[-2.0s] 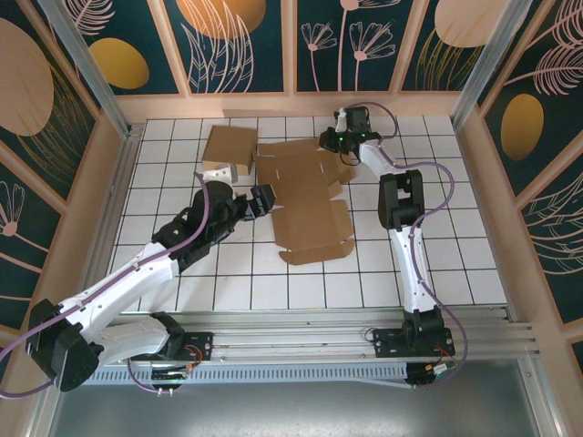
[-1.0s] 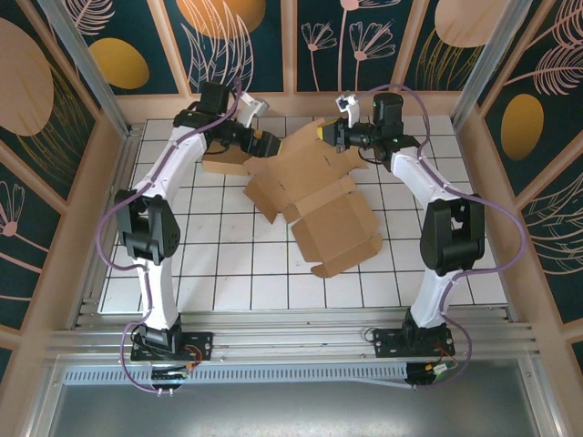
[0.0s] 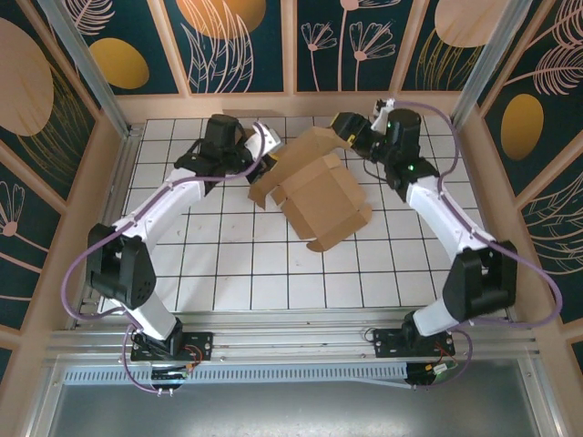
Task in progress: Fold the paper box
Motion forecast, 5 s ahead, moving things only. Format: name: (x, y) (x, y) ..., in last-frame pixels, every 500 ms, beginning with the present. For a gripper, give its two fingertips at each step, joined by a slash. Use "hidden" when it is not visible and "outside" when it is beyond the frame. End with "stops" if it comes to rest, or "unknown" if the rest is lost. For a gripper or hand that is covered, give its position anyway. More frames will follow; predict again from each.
unfolded brown cardboard box: (315, 186) (320, 195) (317, 195) (316, 199) stops
robot's left gripper: (275, 157)/(275, 157) (284, 154)/(284, 155) (284, 153)/(284, 153) (289, 158)/(289, 159) (284, 149)/(293, 166) (261, 155)/(271, 147) (272, 167)/(279, 156) (281, 172)/(288, 160) (269, 173)/(278, 161) (275, 181)/(285, 169) (284, 173)/(289, 167)
robot's right gripper: (333, 121)/(344, 131) (310, 130)/(317, 148) (317, 155)/(321, 175) (314, 146)/(315, 158) (313, 152)/(313, 152) (312, 161)/(312, 161) (311, 162)/(311, 162) (312, 162)/(313, 162) (312, 161)/(312, 161) (311, 160)/(311, 161) (308, 160)/(309, 166)

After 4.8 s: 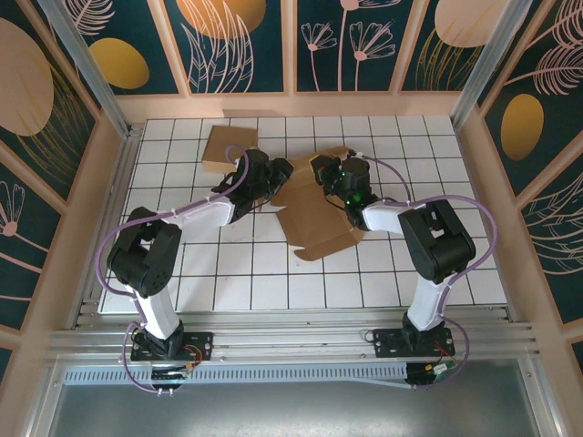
unfolded brown cardboard box: (312, 201) (313, 200) (312, 201) (312, 202) (312, 202) (312, 202) (312, 202) (312, 202) (315, 203) (321, 208) (326, 213)
robot's left gripper: (283, 175)/(289, 167) (283, 173)/(288, 167) (270, 194)/(281, 186) (265, 220)/(277, 210) (270, 205)/(276, 200) (288, 189)/(295, 184) (272, 186)/(284, 181) (246, 170)/(265, 167) (260, 186)/(266, 185) (283, 188)/(286, 186) (296, 195)/(302, 193)

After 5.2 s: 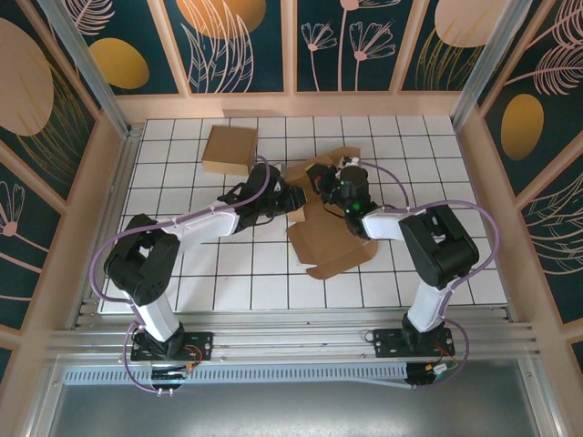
unfolded brown cardboard box: (328, 214) (329, 217) (330, 219) (329, 219) (330, 219) (330, 217) (322, 220) (316, 221) (318, 220) (320, 218) (317, 215)
robot's left gripper: (296, 199)/(303, 197) (302, 214)/(310, 211) (290, 194)/(303, 194) (269, 209)/(287, 218) (282, 206)/(298, 215) (290, 198)/(300, 201) (293, 191)/(295, 191) (291, 189)/(292, 189) (292, 184)/(295, 185) (277, 194)/(288, 197) (269, 168)/(284, 163)
robot's right gripper: (307, 169)/(307, 169) (312, 178)/(312, 178) (314, 180)/(314, 180) (314, 179)/(314, 179) (313, 179)/(313, 179) (316, 177)/(316, 177) (318, 176)/(318, 176) (316, 176)/(317, 182) (324, 174)/(324, 176) (321, 174)/(321, 174) (316, 175)/(319, 180)

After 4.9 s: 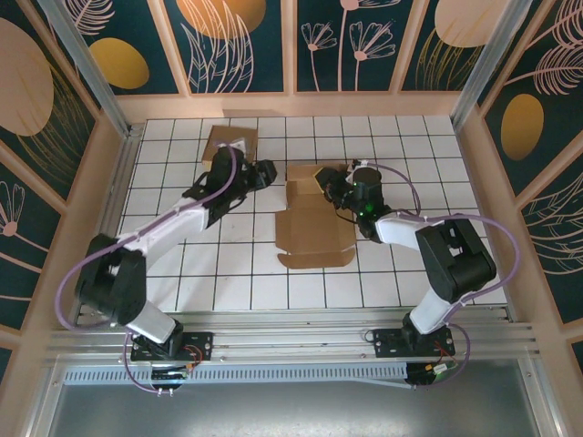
robot's left gripper: (258, 171)/(272, 167) (280, 170)/(295, 164) (282, 178)/(298, 172) (286, 181)/(300, 176) (289, 179)/(303, 173) (287, 178)/(302, 174) (280, 163)/(299, 157) (286, 169)/(299, 164) stops
robot's right gripper: (316, 174)/(317, 177) (335, 164)/(343, 174) (349, 169)/(365, 176) (335, 158)/(348, 167) (331, 165)/(339, 170) (351, 183)/(361, 192) (347, 191)/(360, 200) (344, 187)/(351, 191) (342, 186)/(359, 194) (340, 180)/(357, 189) (346, 193)/(363, 201)

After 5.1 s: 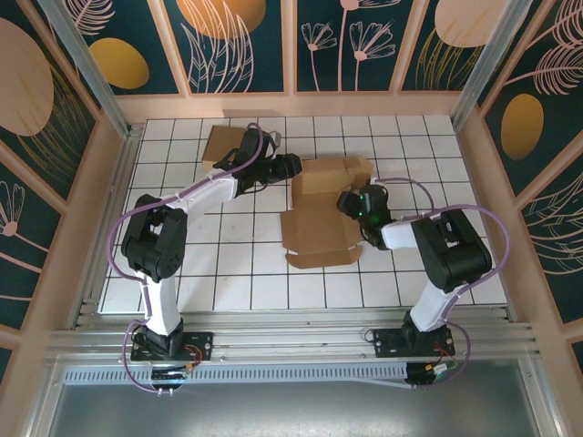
unfolded brown cardboard box: (323, 211) (323, 211) (323, 211) (323, 211) (323, 211) (323, 211) (324, 209) (318, 203) (312, 198) stops
robot's left gripper: (287, 171)/(299, 166) (288, 171)/(300, 167) (289, 172)/(300, 168) (290, 173)/(302, 169) (289, 172)/(301, 169) (275, 162)/(291, 159) (332, 219)/(332, 219) (347, 225)/(347, 225) (335, 224)/(335, 224) (328, 222)/(328, 222) (331, 228)/(331, 228)
robot's right gripper: (345, 197)/(363, 204) (342, 185)/(358, 193) (341, 189)/(349, 193) (326, 193)/(337, 195) (357, 174)/(382, 176) (363, 183)/(382, 183) (363, 182)/(366, 182) (361, 184)/(361, 184) (361, 186)/(362, 186) (361, 186)/(362, 186) (354, 186)/(355, 186)

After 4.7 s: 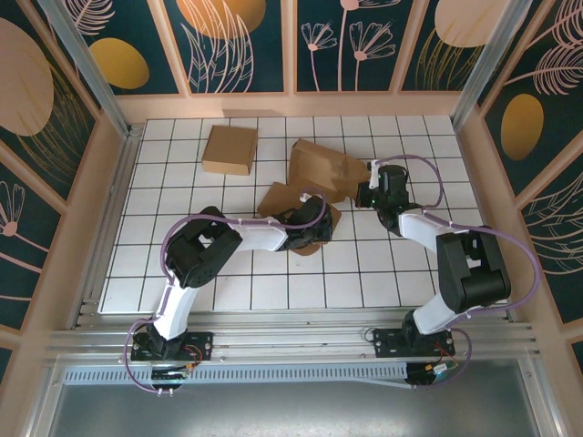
unfolded brown cardboard box: (312, 197) (309, 200) (305, 205) (304, 206) (303, 208) (302, 209) (302, 211) (305, 213) (306, 213) (310, 212) (316, 211)
robot's left gripper: (327, 228)/(327, 228) (332, 227)/(332, 227) (333, 226)/(333, 226) (310, 210)/(316, 208) (272, 143)/(284, 135) (273, 169)/(287, 162) stops
robot's right gripper: (361, 187)/(362, 187) (350, 187)/(350, 187) (338, 198)/(340, 199) (337, 198)/(339, 199) (334, 198)/(336, 198) (332, 197)/(334, 197) (313, 197)/(322, 199) (317, 199)/(343, 195) (340, 202)/(360, 190) (320, 185)/(334, 172) (327, 174)/(328, 173)

